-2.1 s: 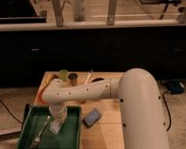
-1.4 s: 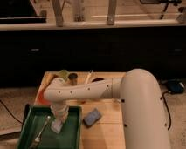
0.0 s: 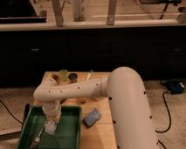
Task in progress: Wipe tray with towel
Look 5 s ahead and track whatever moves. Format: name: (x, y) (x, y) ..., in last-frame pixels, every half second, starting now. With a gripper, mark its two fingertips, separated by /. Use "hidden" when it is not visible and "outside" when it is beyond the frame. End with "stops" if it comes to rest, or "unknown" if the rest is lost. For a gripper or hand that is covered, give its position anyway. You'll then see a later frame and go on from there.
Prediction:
small gray towel: (51, 127) (49, 138) (56, 143) (62, 136) (59, 127) (50, 133) (47, 141) (56, 145) (67, 130) (59, 127) (50, 133)
robot's right gripper: (55, 124)/(53, 124) (51, 137)/(49, 138) (61, 141)/(59, 141) (68, 131)/(66, 131) (64, 124)/(62, 124) (50, 127)/(48, 127) (50, 138)/(48, 138) (61, 141)/(59, 141) (72, 127)/(70, 127) (62, 122)/(60, 122) (51, 128)/(49, 129)

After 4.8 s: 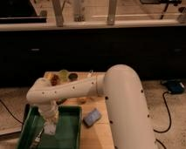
small gray towel: (50, 128) (50, 141) (62, 140) (64, 130) (61, 128) (59, 127) stops
robot's right gripper: (54, 125)/(52, 125) (53, 137)/(51, 137) (67, 137)/(65, 137) (68, 125)/(66, 125) (63, 123)/(61, 123) stops

